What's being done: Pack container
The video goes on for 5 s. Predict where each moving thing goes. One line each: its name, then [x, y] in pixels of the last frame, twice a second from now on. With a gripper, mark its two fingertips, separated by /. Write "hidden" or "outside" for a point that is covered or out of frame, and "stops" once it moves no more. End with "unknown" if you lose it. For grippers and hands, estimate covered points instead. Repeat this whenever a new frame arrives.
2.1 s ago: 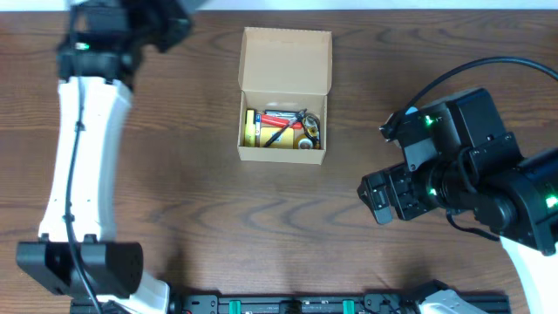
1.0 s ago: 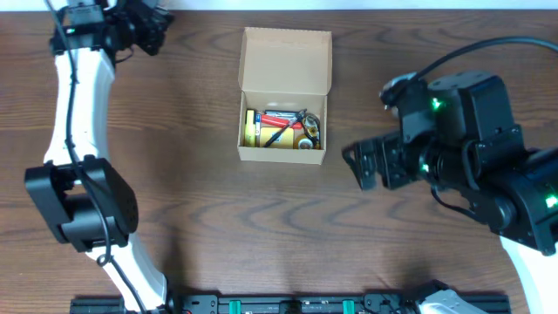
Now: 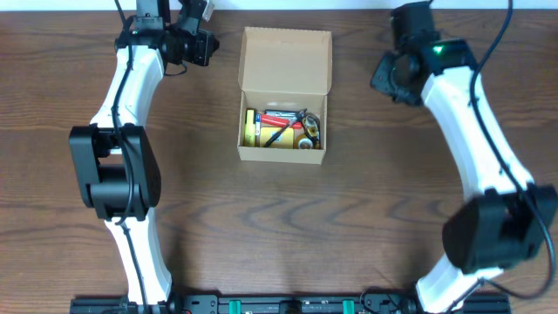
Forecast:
cardboard box with hinged lid: [284, 96] [283, 95] [281, 94] [280, 95] [278, 104] [280, 116] [282, 126] stops
robot's left gripper: [217, 45]/[218, 45] [231, 65]/[232, 65] [240, 64]/[241, 64] [244, 50]/[245, 50] [246, 43]/[246, 43] [240, 62]/[240, 62] [233, 68]/[234, 69] [232, 60]/[232, 60] [254, 110]/[254, 110] [252, 145]/[252, 145] [250, 154]/[251, 154]
robot's right gripper: [392, 85]/[392, 85] [351, 76]/[351, 76] [321, 61]/[321, 61] [310, 57]/[310, 57] [304, 57]/[304, 57] [298, 71]/[298, 71] [294, 84]/[294, 84] [315, 54]/[315, 54] [316, 107]/[316, 107] [321, 128]/[321, 128] [320, 131]/[320, 131]

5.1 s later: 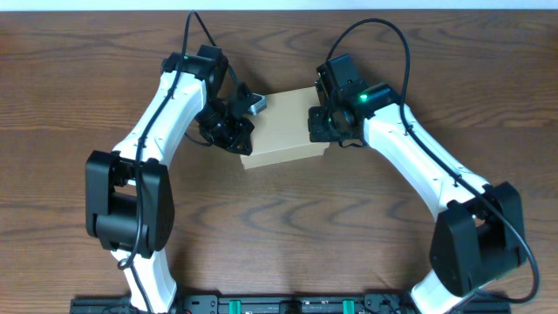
robot's left gripper: [250, 154]/[250, 154] [247, 149]/[247, 150] [217, 120]/[218, 120] [187, 111]/[187, 111] [187, 111]/[187, 111] [184, 106]/[185, 106] [169, 116]/[170, 117] [188, 244]/[189, 245] [181, 250]/[224, 284] [182, 252]/[224, 286] [148, 206]/[200, 231]
robot's right gripper: [320, 131]/[320, 131] [321, 134]/[321, 134] [330, 117]/[330, 117] [347, 137]/[347, 137] [326, 142]/[326, 142] [346, 92]/[346, 92] [378, 71]/[378, 71] [383, 209]/[383, 209] [380, 253]/[415, 244] stops

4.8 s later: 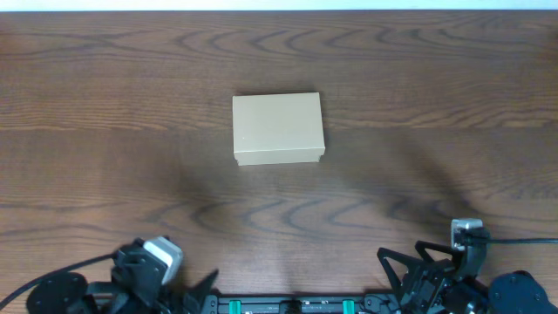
robot's left gripper: [172, 238]/[217, 270] [127, 189]/[178, 192] [135, 200]/[179, 195] [140, 196]/[183, 191] stops
robot's right gripper: [380, 251]/[415, 245] [379, 251]/[414, 245] [379, 251]/[414, 245] [379, 251]/[414, 245] [379, 251]/[414, 245] [383, 243]/[421, 235] [359, 230]/[401, 210] [353, 236]/[392, 218] stops

